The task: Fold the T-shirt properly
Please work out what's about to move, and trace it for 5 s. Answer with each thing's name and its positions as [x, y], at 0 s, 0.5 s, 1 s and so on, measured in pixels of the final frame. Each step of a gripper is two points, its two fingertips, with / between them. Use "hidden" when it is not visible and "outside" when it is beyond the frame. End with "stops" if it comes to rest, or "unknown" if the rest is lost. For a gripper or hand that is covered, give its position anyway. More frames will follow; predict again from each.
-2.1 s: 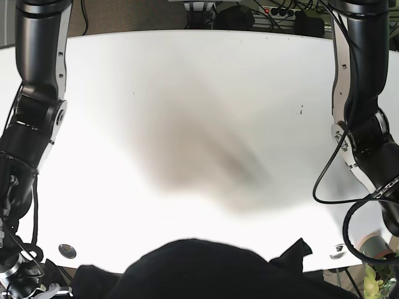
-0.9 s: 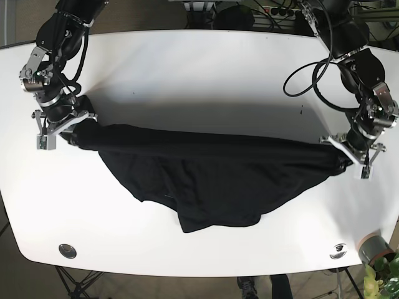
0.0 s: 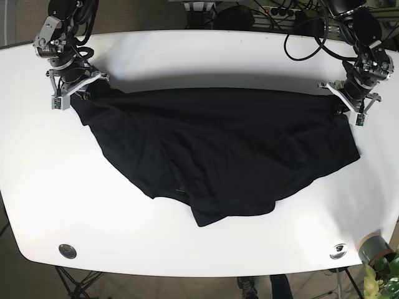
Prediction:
black T-shirt: [217, 145] [217, 140] [216, 137] [216, 137] [216, 137] [216, 137] [217, 137] [218, 136] [218, 135] stops
robot's left gripper: [337, 115]/[337, 115] [337, 114]/[337, 114] [337, 111]/[336, 111] [338, 112]/[337, 112] [338, 112]/[338, 112] [338, 113]/[338, 112] [340, 117]/[340, 117] [344, 118]/[343, 118] [355, 122]/[336, 117] [379, 112]/[359, 108] [393, 126]/[375, 127]
robot's right gripper: [90, 98]/[89, 98] [96, 94]/[83, 91] [98, 105]/[77, 102] [120, 147]/[99, 147] [127, 178]/[108, 178] [137, 177]/[118, 177] [167, 175]/[148, 177] [159, 174]/[154, 175] [152, 172]/[151, 172] stops

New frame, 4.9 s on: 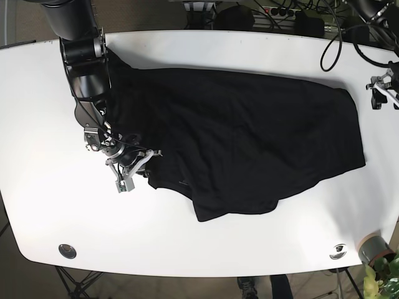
black T-shirt: [219, 133] [219, 133] [218, 133] [217, 133] [216, 133] [215, 133] [214, 133] [214, 133] [213, 142] [204, 177] [203, 225]
robot's left gripper: [394, 115]/[375, 114] [391, 142]/[375, 146] [376, 153]/[362, 159] [365, 151]/[351, 157] [377, 145]/[362, 150] [372, 142]/[358, 147] [360, 151]/[347, 157] [341, 160]/[340, 160] [363, 180]/[362, 181] [379, 207]/[378, 207] outside
robot's right gripper: [151, 171]/[150, 171] [152, 171]/[150, 171] [151, 171]/[150, 172] [151, 171]/[149, 172] [144, 171]/[142, 171] [144, 171]/[142, 171] [144, 171]/[142, 171] [144, 169]/[142, 169] [131, 175]/[129, 175] [102, 220]/[101, 220] [57, 283]/[56, 283]

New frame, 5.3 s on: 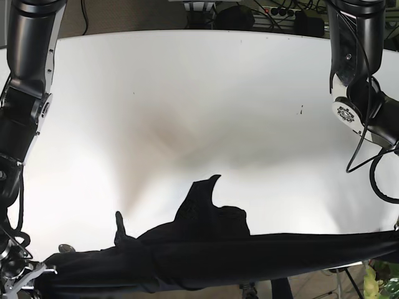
black T-shirt: [203, 254] [203, 193] [204, 150] [205, 135] [207, 129] [207, 129] [207, 129] [207, 129] [208, 129] [208, 129] [207, 132]
robot's left gripper: outside [390, 203]/[389, 203] [374, 139]/[373, 139] [374, 117]/[373, 117] [375, 115]/[374, 115] [375, 113]/[374, 113] [374, 112]/[373, 113] [374, 113]/[373, 113] [374, 114]/[373, 114] [374, 114]/[373, 114] [374, 128]/[374, 128]
robot's right gripper: [43, 298]/[41, 298] [57, 218]/[55, 218] [78, 139]/[77, 139] [86, 110]/[84, 110] [98, 134]/[71, 134] [145, 170]/[118, 176] [172, 181]/[148, 190] [175, 176]/[152, 185] [189, 171]/[169, 179] [181, 172]/[176, 174] [175, 172]/[173, 173]

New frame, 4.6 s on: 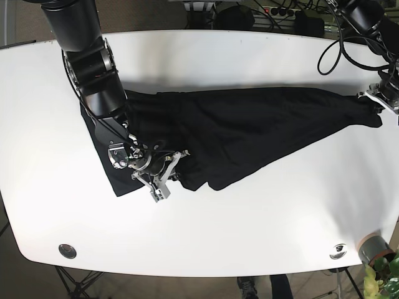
black T-shirt: [208, 129] [206, 133] [187, 177] [187, 265] [210, 253] [219, 235] [204, 206] [190, 176] [192, 164] [194, 151] [199, 147]
robot's left gripper: [374, 115]/[373, 115] [377, 139]/[377, 139] [373, 201]/[373, 201] outside/[398, 289] outside [386, 233]/[385, 233] [373, 188]/[372, 188] [374, 144]/[374, 144] [377, 125]/[376, 125] [379, 120]/[378, 120] [383, 120]/[382, 120]
robot's right gripper: [179, 173]/[178, 173] [172, 174]/[170, 174] [142, 231]/[140, 231] outside outside [89, 262]/[87, 263] [85, 202]/[83, 203] [96, 147]/[94, 147] [102, 116]/[100, 116] [105, 102]/[104, 102] [117, 112]/[95, 113]

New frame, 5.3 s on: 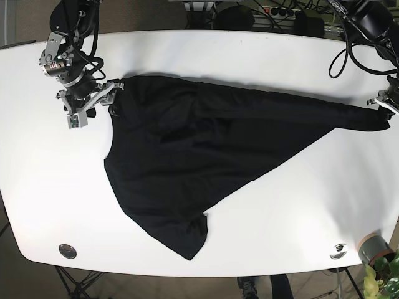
black T-shirt: [203, 145] [203, 145] [203, 145] [203, 145] [203, 145] [204, 145] [206, 152] [208, 196] [206, 271] [217, 265] [228, 260]
robot's left gripper: [383, 121]/[383, 121] [383, 121]/[383, 121] [384, 123]/[383, 123] [381, 125]/[381, 125] [382, 125]/[381, 125] [386, 126]/[385, 126] [388, 137]/[387, 137] [382, 201]/[382, 201] outside [397, 279]/[396, 279] outside
robot's right gripper: [117, 114]/[95, 115] [112, 157]/[91, 156] [112, 197]/[93, 195] [124, 189]/[100, 187] [140, 189]/[117, 187] [145, 188]/[133, 187] [128, 184]/[127, 184] [97, 242]/[95, 242] outside outside outside

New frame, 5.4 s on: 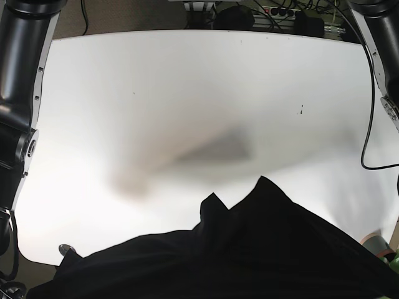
black T-shirt: [237, 255] [229, 223] [221, 191] [215, 162] [214, 147] [217, 126] [217, 122] [214, 123] stops
robot's left gripper: outside outside [398, 216]/[397, 216] [394, 160]/[394, 160] [391, 128]/[391, 128] [393, 101]/[393, 101] outside/[384, 108] [368, 162]/[350, 160] [341, 173]/[325, 171] [348, 140]/[330, 133] [346, 156]/[328, 150]
robot's right gripper: outside [57, 283]/[55, 283] [65, 211]/[63, 211] [79, 148]/[77, 148] [80, 118]/[79, 118] [85, 102]/[84, 102] [87, 100]/[85, 100] [87, 106]/[85, 106] [86, 108]/[85, 108] stops

